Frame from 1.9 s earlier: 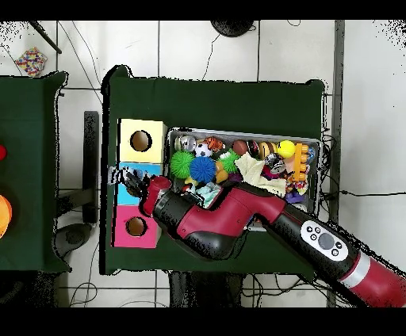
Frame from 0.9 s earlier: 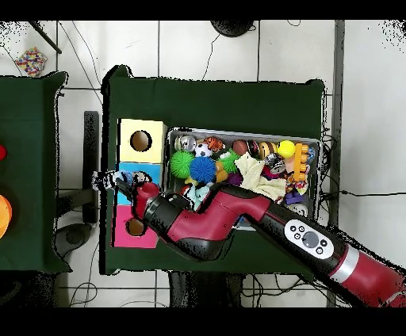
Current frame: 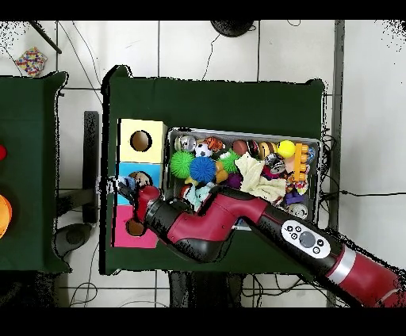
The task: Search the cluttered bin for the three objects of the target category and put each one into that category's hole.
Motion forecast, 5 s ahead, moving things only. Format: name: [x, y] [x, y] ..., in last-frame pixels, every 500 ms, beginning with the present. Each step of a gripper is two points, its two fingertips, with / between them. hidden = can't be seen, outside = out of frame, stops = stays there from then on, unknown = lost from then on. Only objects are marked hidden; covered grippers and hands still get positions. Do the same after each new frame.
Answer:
blue patterned sock: [116, 184] [124, 186] [124, 188] [123, 188] [123, 187] [124, 186] [123, 184] [115, 184] [116, 182] stops
gripper: [118, 188]/[118, 187] [126, 187]/[126, 186] [126, 188]/[127, 187] [124, 189]/[124, 188] [123, 189]/[123, 188] [126, 187]/[126, 186] [125, 186]/[125, 186] [120, 187]/[120, 186] [119, 186]/[119, 185] stops

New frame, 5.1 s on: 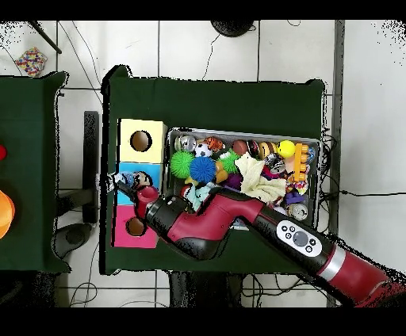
blue patterned sock: [117, 181] [121, 182] [124, 178] [126, 176] [126, 175] [126, 175] [126, 174] [125, 174] stops
gripper: [117, 186]/[117, 185] [120, 186]/[120, 186] [123, 182]/[123, 181] [124, 179]/[124, 179] [124, 179]/[124, 179] [123, 180]/[123, 180] [123, 179]/[123, 178] stops

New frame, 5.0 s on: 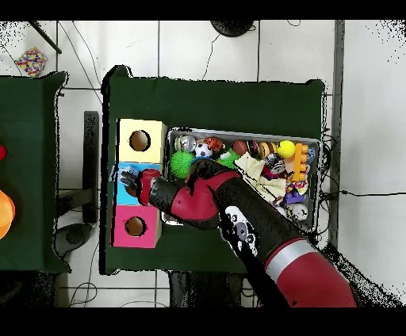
orange bowl: [3, 214] [3, 214] [3, 214] [3, 215] [4, 216] [4, 216] [4, 216] [4, 216] [4, 217] [6, 223] [6, 223]
gripper: [122, 177]/[122, 176] [122, 177]/[122, 177] [123, 177]/[123, 176] [125, 173]/[125, 172] [127, 167]/[127, 166] [127, 166]/[127, 165] [128, 164]/[127, 163] [129, 164]/[129, 163] [137, 165]/[136, 165] [141, 167]/[140, 167] [143, 168]/[143, 167]

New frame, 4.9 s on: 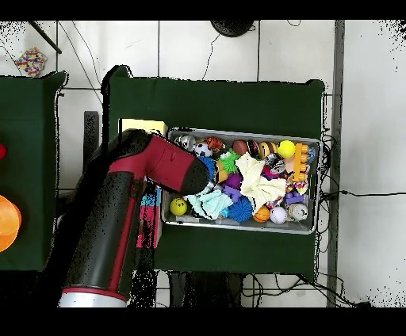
blue patterned sock: hidden [146, 184] [148, 185] [155, 187] [166, 194] [173, 200] stops
red plastic cup: [0, 151] [13, 146] [23, 146] [29, 156] [36, 171] [71, 178] hidden hidden hidden hidden hidden
gripper: [143, 168]/[143, 167] [148, 171]/[147, 170] [152, 175]/[152, 175] [164, 178]/[164, 178] [176, 187]/[176, 187] [182, 197]/[182, 197] [187, 198]/[187, 198] [189, 196]/[189, 196] [182, 188]/[182, 188] [180, 184]/[180, 184] [179, 183]/[179, 183]

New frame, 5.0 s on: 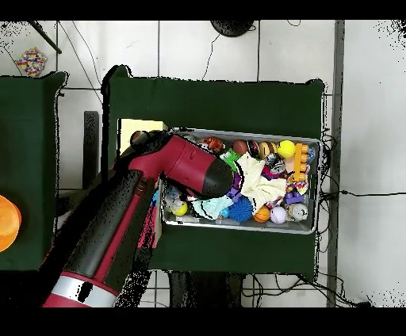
gripper: [179, 183]/[179, 183] [179, 184]/[179, 184] [178, 183]/[178, 183] [177, 183]/[177, 183] [177, 184]/[177, 184] [177, 184]/[177, 184] [179, 187]/[177, 182] [180, 191]/[176, 178] stops

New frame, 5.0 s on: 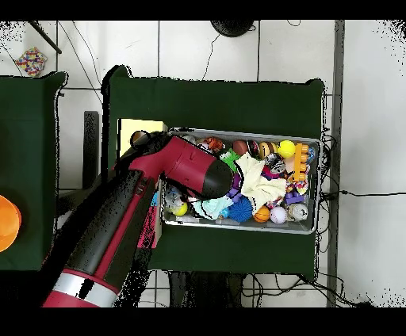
gripper: [183, 191]/[179, 178] [186, 184]/[182, 172] [187, 184]/[183, 171] [190, 183]/[187, 170] [194, 183]/[191, 170] [191, 182]/[188, 169] [186, 181]/[184, 169] [182, 184]/[179, 172] [183, 187]/[180, 174] [182, 189]/[180, 177] [180, 193]/[177, 181]

